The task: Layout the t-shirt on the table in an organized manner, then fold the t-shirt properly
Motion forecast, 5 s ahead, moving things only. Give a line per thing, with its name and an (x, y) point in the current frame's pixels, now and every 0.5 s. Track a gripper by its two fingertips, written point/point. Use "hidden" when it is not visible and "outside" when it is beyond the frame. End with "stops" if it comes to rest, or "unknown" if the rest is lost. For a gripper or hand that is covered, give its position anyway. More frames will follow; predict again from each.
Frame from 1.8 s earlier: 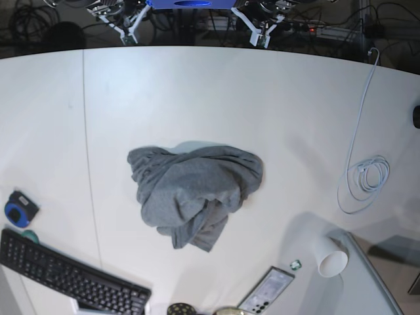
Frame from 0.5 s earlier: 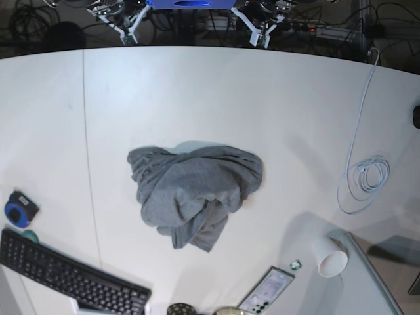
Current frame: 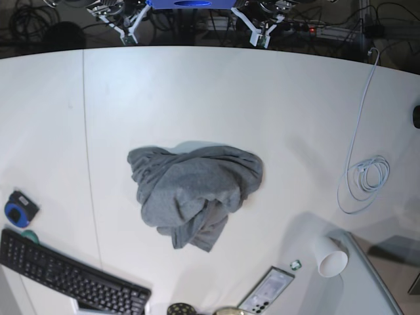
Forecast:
robot's left gripper: (240, 28)/(240, 28) (240, 28)/(240, 28) (240, 28)/(240, 28) (240, 28)/(240, 28) (240, 28)/(240, 28) (240, 28)/(240, 28) (240, 15)/(240, 15) (240, 16)/(240, 16) (237, 25)/(237, 25) (235, 20)/(235, 20) (244, 14)/(229, 10)
robot's right gripper: (146, 21)/(141, 22) (146, 21)/(141, 22) (146, 21)/(141, 22) (146, 21)/(141, 22) (146, 21)/(141, 22) (146, 21)/(141, 22) (146, 19)/(141, 20) (145, 19)/(141, 20) (163, 4)/(133, 11) (149, 7)/(147, 7) (150, 7)/(146, 8)

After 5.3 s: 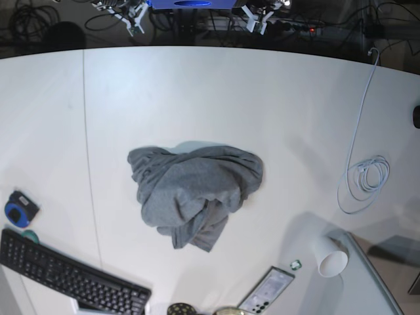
robot's left gripper: (238, 12)/(238, 12) (238, 12)/(238, 12) (238, 12)/(238, 12) (238, 12)/(238, 12) (238, 12)/(238, 12) (245, 9)/(245, 9) (247, 7)/(247, 7) outside outside outside outside
robot's right gripper: (150, 7)/(146, 8) (150, 6)/(146, 7) (147, 0)/(147, 0) (147, 2)/(147, 2) (147, 1)/(147, 1) outside outside outside outside outside outside

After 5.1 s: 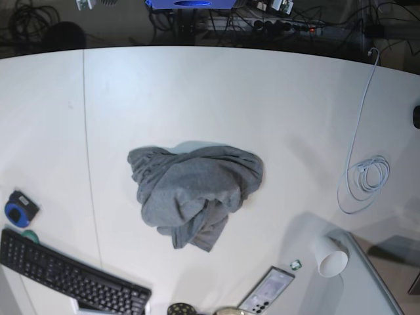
gray t-shirt: (195, 190) (195, 190) (195, 190) (195, 190) (195, 190) (195, 190) (195, 190) (196, 189) (192, 179) (188, 172) (186, 173)
robot's left gripper: outside outside (301, 37)/(301, 37) (279, 103)/(279, 103) (323, 130)/(305, 128) (347, 119)/(334, 118) (356, 106)/(356, 106) (352, 109)/(352, 109) (352, 110)/(351, 110) (360, 109)/(342, 111) (355, 109)/(351, 109)
robot's right gripper: outside outside (80, 42)/(80, 42) (103, 141)/(90, 146) (163, 210)/(140, 221) (168, 230)/(142, 237) (184, 215)/(160, 224) (171, 219)/(170, 220) (173, 182)/(171, 182) (159, 153)/(140, 162) (243, 161)/(220, 183)

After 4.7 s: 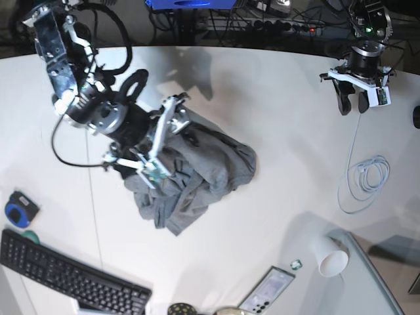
gray t-shirt: (186, 171) (186, 175) (186, 174) (186, 174) (186, 173) (185, 173) (186, 173) (188, 174) (191, 176) (193, 180) (179, 187)
robot's left gripper: (360, 109)/(345, 111) (354, 108)/(354, 108) (355, 109)/(355, 109) (360, 114)/(345, 116) (337, 147)/(308, 148) (304, 169)/(274, 156) (266, 168)/(240, 152) (253, 164)/(241, 156) (261, 159)/(260, 158) (284, 226)/(283, 225) (217, 253)/(215, 251)
robot's right gripper: (197, 150)/(167, 172) (234, 173)/(212, 193) (225, 164)/(205, 180) (228, 164)/(227, 166) (227, 158)/(226, 159) (227, 156)/(225, 157) (219, 155)/(218, 156) (218, 154)/(217, 155) (228, 141)/(227, 142) (244, 177)/(242, 179) (158, 220)/(156, 221)

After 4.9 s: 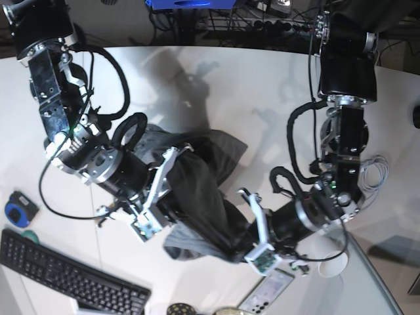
gray t-shirt: (190, 190) (138, 179) (131, 170) (127, 170) (134, 170) (151, 172) (154, 176) (145, 179) (138, 183) (153, 178) (165, 173)
robot's left gripper: (243, 261)/(242, 259) (128, 238)/(127, 236) (164, 231)/(130, 197) (187, 175)/(174, 165) (192, 158)/(192, 158) (248, 152)/(247, 152) (272, 176)/(272, 176) (153, 134)/(153, 134) (168, 134)/(167, 134) (251, 140)/(251, 140) (279, 162)/(279, 162)
robot's right gripper: (182, 221)/(180, 222) (78, 210)/(76, 210) (51, 194)/(49, 194) (55, 195)/(53, 195) (57, 203)/(56, 203) (50, 215)/(48, 215) (40, 230)/(39, 230) (41, 226)/(39, 226) (41, 221)/(40, 221) (41, 218)/(40, 218) (58, 183)/(57, 183)

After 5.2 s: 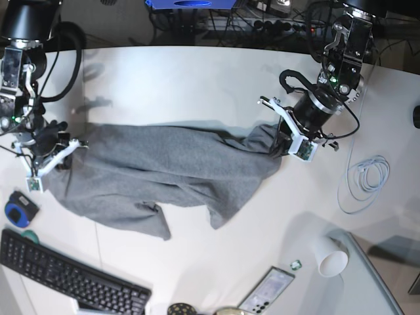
gray t-shirt: (164, 173) (158, 171) (158, 171) (158, 171) (158, 171) (158, 171) (157, 171) (158, 169) (165, 159) (176, 184) (178, 186)
robot's left gripper: (274, 156)/(274, 155) (319, 155)/(307, 151) (325, 148)/(305, 143) (311, 143)/(292, 141) (307, 113)/(290, 114) (313, 131)/(289, 137) (286, 139)/(263, 147) (285, 146)/(283, 147) (297, 143)/(294, 143) (289, 211)/(286, 211) (294, 199)/(274, 202)
robot's right gripper: (66, 172)/(65, 172) (55, 148)/(34, 137) (73, 133)/(58, 119) (74, 149)/(59, 135) (73, 147)/(58, 132) (69, 147)/(54, 133) (69, 149)/(54, 135) (62, 142)/(60, 141) (52, 152)/(51, 151) (63, 226)/(62, 225) (67, 232)/(51, 225)

